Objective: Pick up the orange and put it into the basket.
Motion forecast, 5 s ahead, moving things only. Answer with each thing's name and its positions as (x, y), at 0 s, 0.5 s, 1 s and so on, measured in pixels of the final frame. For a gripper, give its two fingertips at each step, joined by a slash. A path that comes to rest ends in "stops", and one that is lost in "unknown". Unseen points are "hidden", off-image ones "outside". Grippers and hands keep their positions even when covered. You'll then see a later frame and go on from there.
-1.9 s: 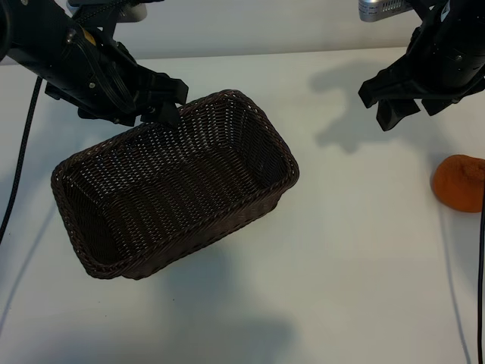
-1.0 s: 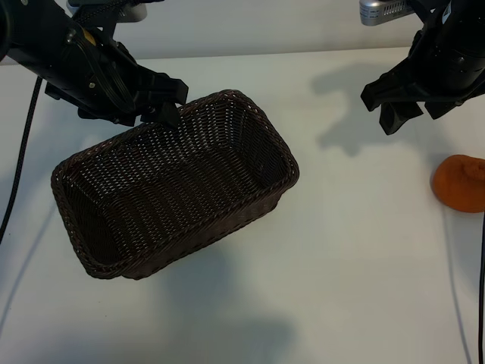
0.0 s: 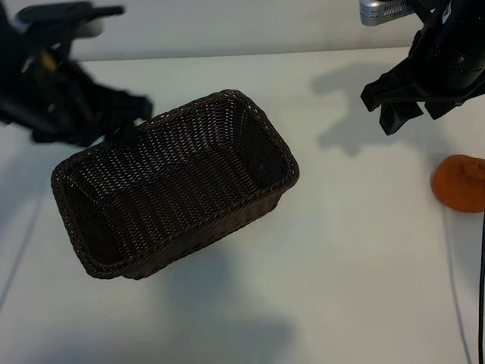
dark brown wicker basket: (174, 185) (175, 185) (175, 185) (175, 185) (185, 194) (194, 203) (181, 202) (171, 201) (182, 202) (184, 182) (190, 160)
robot's left gripper: (92, 136)/(135, 136) (43, 203)/(88, 193) (66, 218)/(106, 204) (80, 236)/(118, 222) (90, 249)/(123, 233) (94, 238)/(119, 225) (86, 211)/(110, 197) (68, 190)/(91, 174) (80, 184)/(101, 167) (76, 169)/(95, 151) (78, 155)/(96, 135)

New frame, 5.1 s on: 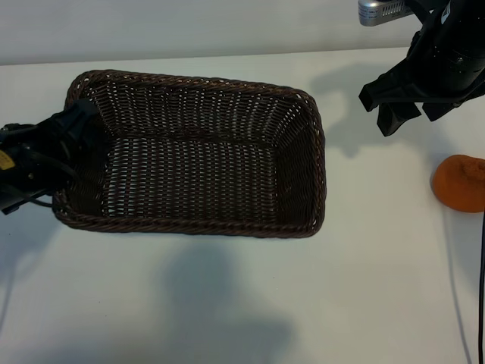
dark brown wicker basket: (191, 155) (218, 140) (245, 126) (263, 129) (268, 134) (269, 137) stops
robot's left gripper: (81, 150)/(98, 130) (103, 119)/(120, 100) (145, 109)/(161, 91) (172, 130)/(186, 112) (179, 137)/(194, 120) (179, 137)/(194, 121) (168, 144)/(196, 122) (140, 129)/(173, 110) (98, 92)/(135, 76) (64, 72)/(109, 67) outside/(38, 36)

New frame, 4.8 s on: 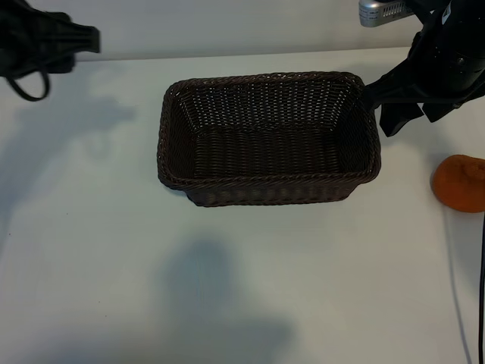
robot's left gripper: (17, 48)/(69, 49) outside outside outside outside outside outside outside outside stops
robot's right gripper: (389, 127)/(426, 116) (390, 129)/(427, 117) (390, 129)/(427, 117) (390, 129)/(427, 117) (390, 129)/(427, 117) (390, 129)/(427, 117) (389, 128)/(426, 116) (392, 125)/(427, 114) (445, 103)/(483, 90) outside (474, 152)/outside

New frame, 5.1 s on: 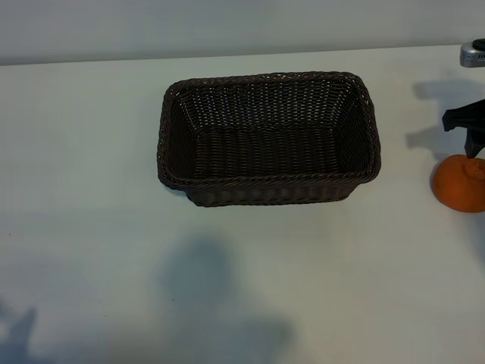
orange: (462, 184) (463, 184) (466, 185) (479, 177) (483, 124) (477, 113) (404, 110) (336, 127) (300, 148) (289, 158) (288, 160)
robot's right gripper: (474, 153)/outside (466, 172)/outside (479, 182)/(483, 182) outside outside outside (413, 95)/(416, 94) (333, 114)/(336, 112) (289, 134)/(292, 132) (286, 150)/(290, 149) (269, 144)/(299, 132)

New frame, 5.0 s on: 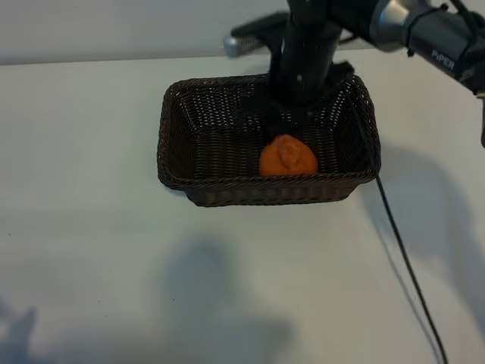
robot's right gripper: (267, 139)/(297, 126) (277, 82)/(309, 69) (392, 40)/(425, 34) outside outside outside outside outside outside outside outside

